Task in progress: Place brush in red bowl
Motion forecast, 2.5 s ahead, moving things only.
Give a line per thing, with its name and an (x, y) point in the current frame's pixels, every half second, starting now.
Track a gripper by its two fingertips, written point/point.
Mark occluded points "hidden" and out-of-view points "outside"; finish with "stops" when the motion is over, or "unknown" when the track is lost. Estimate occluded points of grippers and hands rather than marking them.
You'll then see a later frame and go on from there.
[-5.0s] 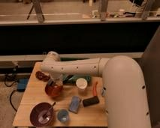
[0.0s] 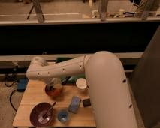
robot's right gripper: (61, 85)/(61, 86) (61, 85)/(61, 86) (60, 86)/(61, 87) (60, 82)/(62, 89) (58, 79)/(63, 93) (56, 80)/(60, 94)

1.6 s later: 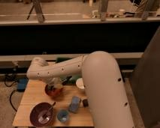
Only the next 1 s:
robot's right gripper: (60, 81)/(63, 90) (58, 80)/(62, 94) (55, 80)/(60, 94)

